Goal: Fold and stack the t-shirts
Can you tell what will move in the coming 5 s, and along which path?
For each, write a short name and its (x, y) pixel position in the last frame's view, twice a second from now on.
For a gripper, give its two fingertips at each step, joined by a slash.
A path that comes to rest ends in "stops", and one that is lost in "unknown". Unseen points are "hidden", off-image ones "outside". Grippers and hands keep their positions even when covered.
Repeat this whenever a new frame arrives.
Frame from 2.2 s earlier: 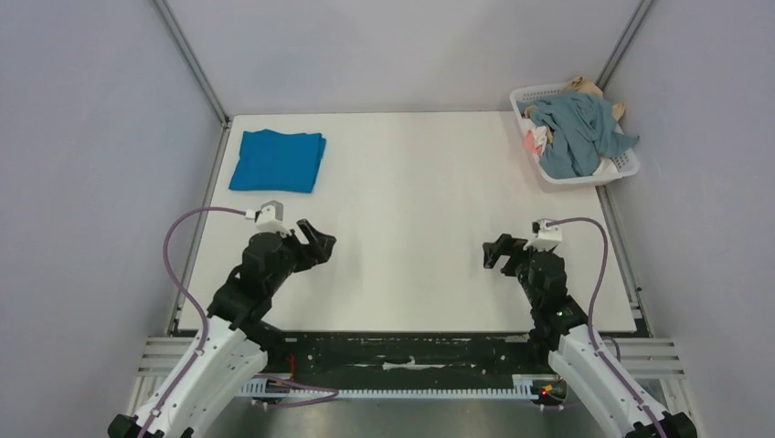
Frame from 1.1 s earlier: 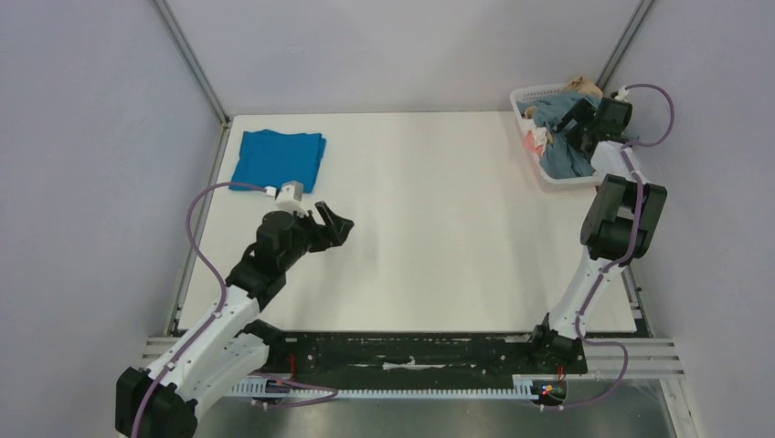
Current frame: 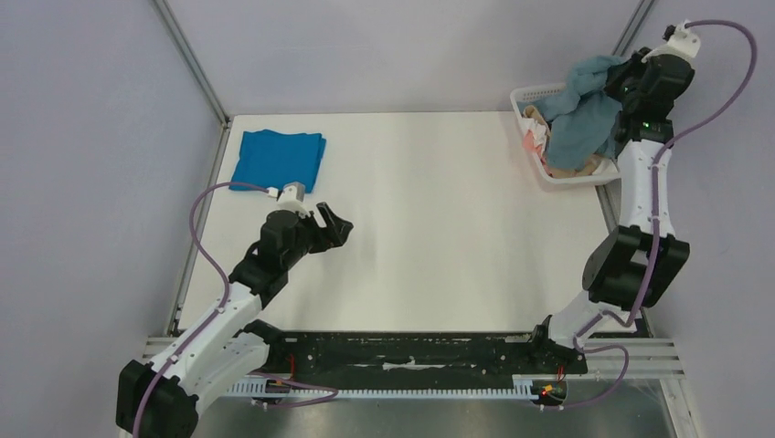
grey-blue t-shirt: (584, 114) (508, 137) (395, 199) (412, 230) (419, 235) (415, 235) (415, 235) (412, 234) (408, 219) (411, 177) (410, 144)
robot's left gripper: (326, 229)/(351, 224) (322, 229)/(346, 223) (309, 247)/(334, 237) (320, 262)/(346, 252) (353, 259)/(371, 252) (376, 243)/(378, 242) (376, 235)/(376, 235) (368, 238)/(368, 238) (361, 204)/(361, 204) (314, 113)/(314, 113) (323, 66)/(323, 66)
robot's right gripper: (614, 69)/(615, 70) (490, 49)/(491, 48) (431, 125)/(432, 124) (504, 224)/(538, 235) (488, 217)/(523, 218) (469, 227)/(502, 221) (456, 233)/(487, 224) (495, 239)/(500, 238) (501, 200)/(502, 200) (534, 110)/(535, 110) (529, 54)/(530, 54)

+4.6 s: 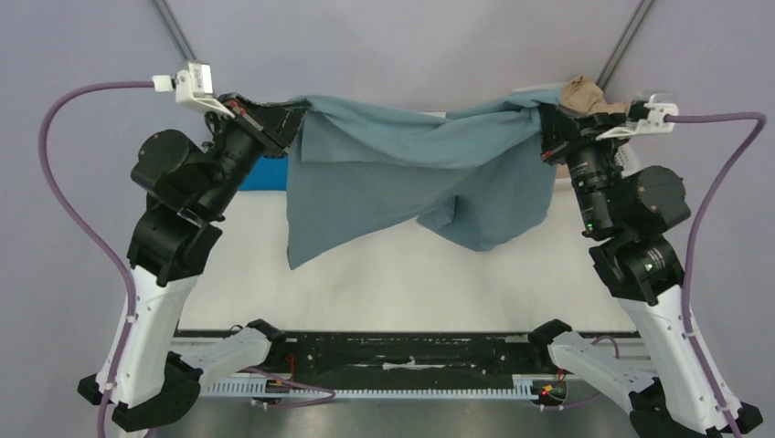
grey-blue t-shirt: (412, 167) (409, 138) (417, 129) (413, 173) (406, 205) (406, 205) (402, 205) (407, 209) (413, 212) (414, 213) (417, 217)
robot's left gripper: (308, 100)/(308, 100) (327, 58)/(327, 58) (311, 42)/(311, 42) (308, 235)/(326, 227) (330, 238)/(352, 228) (345, 259)/(367, 250) (336, 259)/(359, 249) (330, 261)/(353, 251) (327, 262)/(350, 251) (338, 247)/(361, 236) (351, 240)/(372, 229)
robot's right gripper: (545, 99)/(546, 99) (514, 52)/(515, 52) (530, 43)/(531, 43) (481, 259)/(503, 263) (465, 240)/(499, 236) (422, 219)/(448, 212) (443, 216)/(443, 216) (534, 242)/(534, 242) (544, 249)/(566, 270) (463, 224)/(496, 229) (468, 209)/(495, 221)

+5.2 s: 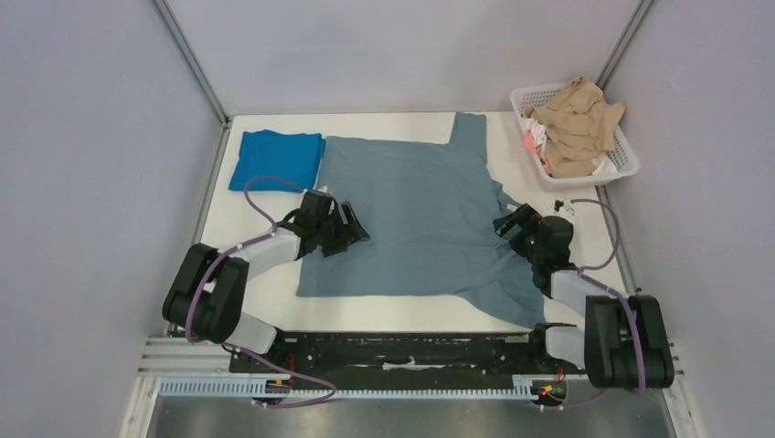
grey-blue t-shirt: (419, 221) (418, 236) (418, 235) (421, 231) (423, 216) (419, 221) (419, 223) (419, 223) (426, 205) stops
robot's left gripper: (347, 247)/(368, 237) (336, 262)/(359, 252) (348, 229)/(370, 218) (349, 221)/(369, 208) (350, 202)/(368, 188) (342, 218)/(360, 203) (342, 217)/(361, 203) (337, 250)/(359, 237) (351, 223)/(372, 210) (348, 212)/(368, 198) (331, 253)/(353, 241)
robot's right gripper: (496, 222)/(518, 239) (505, 213)/(532, 227) (470, 191)/(497, 200) (475, 171)/(501, 183) (483, 155)/(508, 170) (492, 160)/(518, 175) (474, 156)/(505, 162) (455, 215)/(487, 215) (463, 195)/(493, 202) (468, 193)/(499, 198) (481, 251)/(513, 255)

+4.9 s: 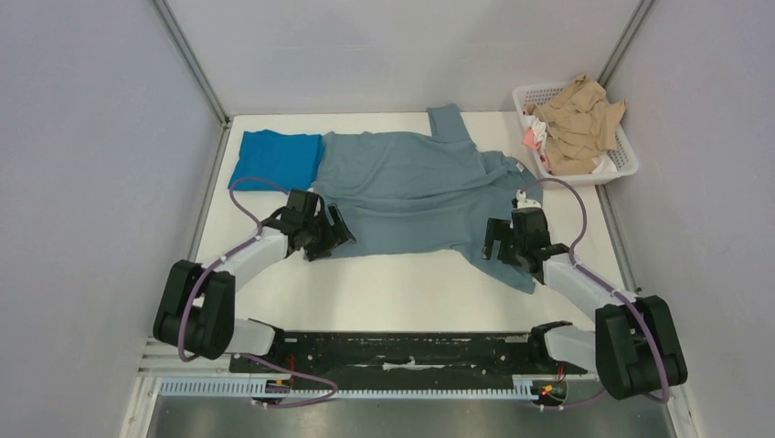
robot's left gripper: (332, 252)/(354, 240) (315, 254)/(339, 241) (295, 270)/(319, 254) (290, 271)/(313, 254) (293, 270)/(316, 253) (295, 272)/(316, 255) (306, 256)/(316, 249) (313, 248)/(313, 248) (309, 257)/(309, 257) (308, 258)/(308, 258) (307, 251)/(307, 251)
robot's right gripper: (483, 250)/(516, 254) (464, 275)/(496, 270) (465, 276)/(497, 270) (453, 292)/(482, 282) (439, 343)/(455, 314) (443, 317)/(469, 292) (461, 312)/(493, 298) (464, 317)/(490, 305) (469, 317)/(488, 310) (476, 319)/(482, 317) (490, 274)/(490, 274)

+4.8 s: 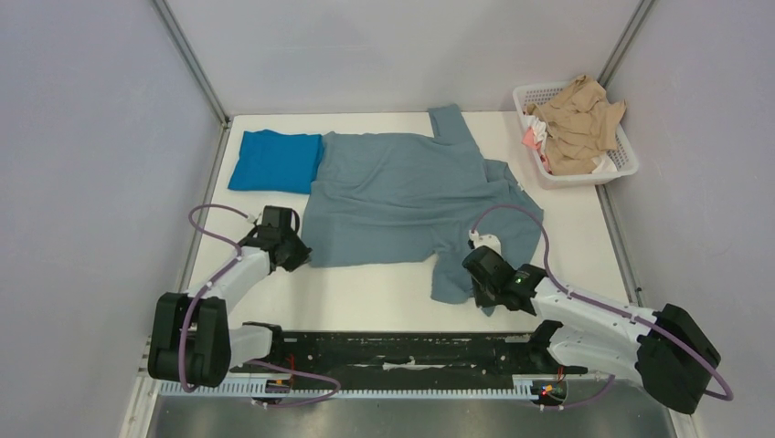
grey-blue t-shirt: (425, 207) (428, 180) (433, 175) (432, 215) (424, 263) (391, 259) (395, 254) (393, 255) (391, 239) (401, 210) (429, 223)
robot's left gripper: (308, 258)/(308, 258) (300, 188)/(300, 188) (260, 114)/(260, 114) (201, 158)/(201, 158) (196, 145)/(196, 145) (288, 157)/(288, 157) (311, 160)/(311, 160) (317, 180)/(317, 180) (294, 143)/(294, 143) (196, 143)/(196, 143) (162, 173)/(162, 173)
robot's right gripper: (480, 295)/(480, 295) (514, 191)/(514, 191) (587, 115)/(588, 115) (714, 156)/(715, 155) (688, 129)/(689, 128) (496, 112)/(497, 112) (485, 138)/(485, 138) (472, 217)/(473, 217) (495, 150)/(496, 150) (633, 69)/(634, 69) outside

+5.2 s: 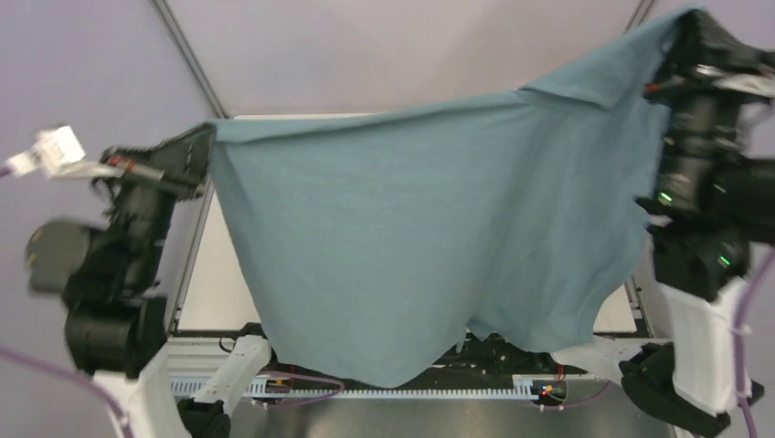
grey-blue t-shirt: (436, 227) (407, 249) (412, 243) (412, 242) (412, 246) (409, 253) (408, 258) (408, 258) (409, 256) (415, 246) (415, 239)
robot's left gripper: (210, 119)/(210, 119) (303, 158)/(303, 158) (315, 160)/(315, 160) (317, 158)/(317, 158) (313, 173)/(313, 173) (306, 186)/(306, 186) (302, 208)/(305, 206) (298, 206)/(320, 192) (310, 207)/(331, 193) (309, 199)/(330, 185) (310, 190)/(331, 176)
robot's right gripper: (692, 1)/(693, 1) (511, 107)/(511, 107) (481, 126)/(482, 126) (481, 122)/(481, 122) (494, 132)/(495, 132) (509, 172)/(509, 172) (506, 242)/(523, 240) (479, 208)/(514, 207) (477, 195)/(507, 201) (483, 178)/(511, 187) (481, 175)/(509, 180)

